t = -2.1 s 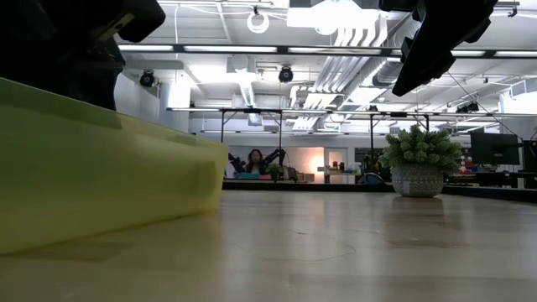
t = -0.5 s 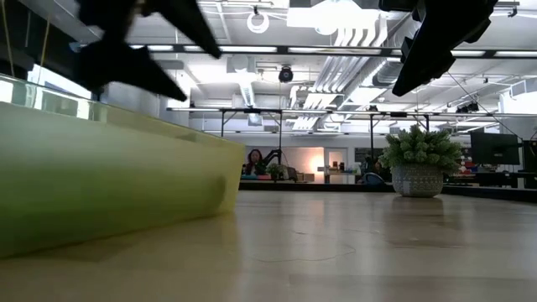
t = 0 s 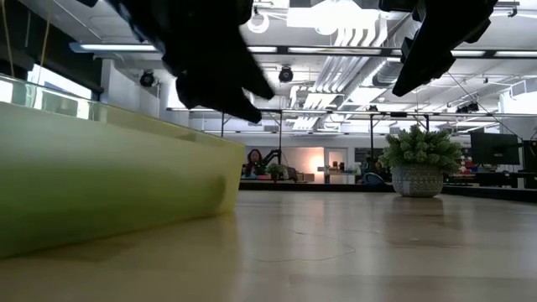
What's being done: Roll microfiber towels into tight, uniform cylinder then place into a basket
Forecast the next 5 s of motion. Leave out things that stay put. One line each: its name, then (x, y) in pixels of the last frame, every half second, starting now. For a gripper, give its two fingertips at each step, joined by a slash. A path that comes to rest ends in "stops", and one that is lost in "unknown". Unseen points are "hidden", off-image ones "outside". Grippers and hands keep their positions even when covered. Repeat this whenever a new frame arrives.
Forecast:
translucent yellow-green plastic basket: (105, 171) (84, 171) (21, 164) (24, 170) stops
green microfiber towel: hidden (128, 185) (128, 185) (128, 185) (128, 185) (129, 185) (153, 187) (241, 193) (294, 196) stops
robot's left gripper: (263, 102)/(276, 78) (206, 143)/(201, 139) (110, 130)/(94, 122) (172, 86)/(178, 82) (161, 130)/(180, 137) (139, 169)/(159, 180) (166, 179)/(187, 188) (253, 174)/(276, 162) (281, 89)/(275, 59) (200, 160)/(172, 163) (187, 192)/(167, 197)
robot's right gripper: (404, 78)/(397, 93) (404, 78)/(397, 93) (402, 76)/(396, 92) (400, 73)/(393, 89) (399, 72)/(392, 88) (398, 70)/(391, 87) (397, 69)/(390, 86) (397, 69)/(390, 86) (395, 67)/(388, 84) (387, 59)/(379, 76) (447, 118)/(414, 127)

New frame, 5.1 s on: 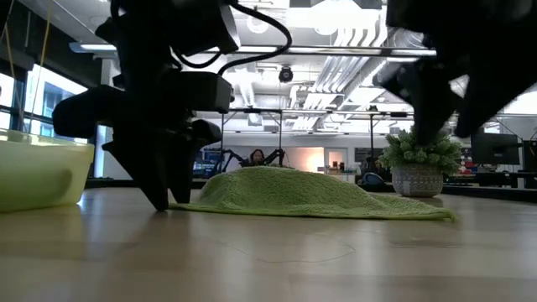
green microfiber towel: (294, 196) (294, 196) (294, 196) (280, 161) (266, 125) (260, 106) (258, 99) (269, 108) (268, 135) (257, 175) (252, 181)
robot's left gripper: (185, 194)/(167, 198) (179, 196)/(169, 198) (175, 198)/(166, 199) (159, 190)/(159, 190) (193, 56)/(193, 56) outside outside (212, 21)/(212, 21) (188, 73)/(188, 73) (122, 106)/(122, 106) (159, 131)/(159, 131)
robot's right gripper: (455, 137)/(420, 144) (460, 215)/(424, 205) (447, 235)/(429, 227) (429, 210)/(428, 210) (372, 74)/(372, 74) outside (350, 6)/(350, 6) (338, 26)/(338, 26) (364, 82)/(364, 82) (394, 124)/(394, 124) (358, 145)/(358, 145)

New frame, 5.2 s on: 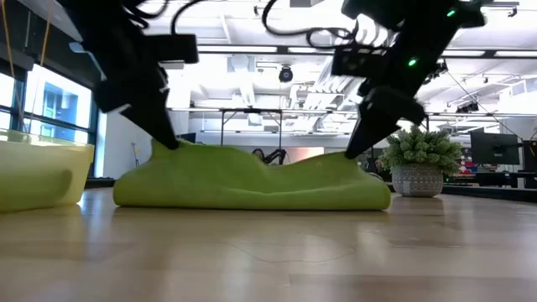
green microfiber towel: (250, 183) (249, 186) (248, 190) (248, 189) (248, 188) (247, 190) (248, 193) (250, 195) (260, 197) (268, 198) (268, 198)
robot's left gripper: (174, 134)/(174, 134) (182, 152)/(182, 152) (186, 159)/(186, 159) (188, 154)/(188, 155) (190, 151)/(190, 152) (197, 154)/(197, 154) (194, 154)/(194, 155) (184, 157)/(186, 164) (182, 196)/(183, 197) (218, 148)/(216, 144) (183, 189)/(177, 192)
robot's right gripper: (347, 155)/(347, 155) (332, 174)/(332, 174) (327, 172)/(327, 172) (328, 166)/(328, 166) (328, 166)/(328, 166) (327, 172)/(329, 169) (326, 183)/(331, 181) (325, 195)/(330, 191) (316, 185)/(320, 177) (319, 173)/(329, 173) (339, 200)/(350, 197)

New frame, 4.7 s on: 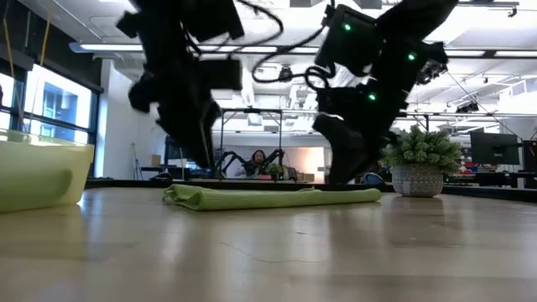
green microfiber towel: (268, 198) (268, 199) (287, 204) (287, 204) (287, 204) (287, 204) (287, 204) (289, 203) (291, 203) stops
robot's left gripper: (211, 155)/(207, 156) (187, 198)/(184, 200) (250, 167)/(252, 158) (221, 156)/(208, 155) (185, 154)/(154, 153) (175, 137)/(143, 133) (236, 111)/(210, 120) (234, 167)/(208, 187) (232, 185)/(204, 208) (224, 196)/(215, 202) (224, 168)/(224, 168)
robot's right gripper: (328, 183)/(339, 182) (337, 197)/(346, 191) (324, 184)/(330, 177) (341, 178)/(336, 171) (385, 187)/(377, 180) (406, 188)/(400, 184) (378, 174)/(362, 166) (376, 214)/(354, 200) (364, 206)/(344, 193) (374, 213)/(360, 205) (369, 208)/(369, 208)

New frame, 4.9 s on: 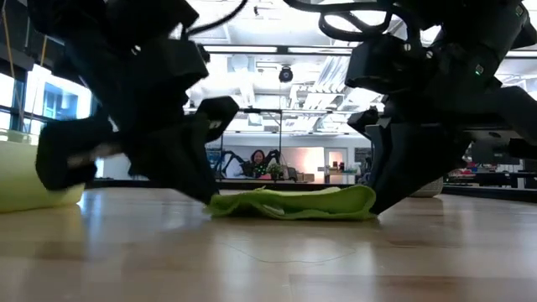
green microfiber towel: (293, 203) (293, 185) (283, 189) (278, 198) (276, 202) (277, 202) (277, 203) (276, 195) (276, 191) (275, 193) (272, 195)
robot's left gripper: (220, 185)/(219, 185) (226, 151)/(226, 151) (212, 169)/(212, 169) (201, 168)/(186, 172) (211, 181)/(184, 197) (207, 204)/(182, 214) (201, 209)/(193, 213) (200, 179)/(199, 179) (219, 163)/(219, 162) (217, 180)/(217, 180) (217, 189)/(217, 189)
robot's right gripper: (369, 210)/(368, 209) (361, 182)/(361, 182) (350, 186)/(350, 186) (385, 190)/(364, 186) (367, 214)/(346, 202) (359, 222)/(341, 211) (354, 220)/(352, 218) (354, 206)/(353, 206) (337, 184)/(337, 184) (336, 192)/(336, 192) (340, 175)/(342, 178)

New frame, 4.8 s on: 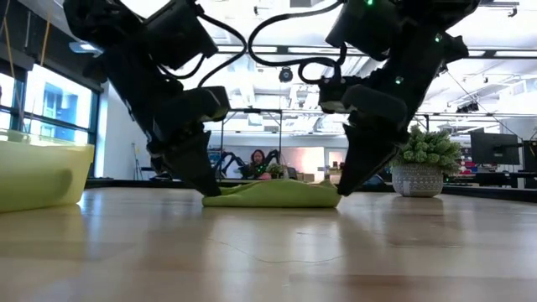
green microfiber towel: (273, 195) (272, 195) (271, 195) (270, 195) (270, 195) (270, 196) (271, 196) (269, 195) (261, 194) (253, 197) (252, 197)
robot's left gripper: (218, 185)/(218, 185) (217, 191)/(217, 191) (219, 190)/(219, 190) (232, 176)/(235, 175) (219, 161)/(214, 162) (236, 182)/(233, 188) (230, 194)/(229, 197) (222, 193)/(222, 193) (201, 193)/(201, 193) stops
robot's right gripper: (339, 193)/(341, 193) (319, 159)/(318, 161) (323, 198)/(323, 196) (332, 206)/(331, 203) (335, 207)/(334, 205) (336, 208)/(335, 206) (336, 208)/(335, 206) (341, 202)/(341, 202) (323, 188)/(323, 188) (314, 203)/(314, 204) (340, 165)/(329, 167)

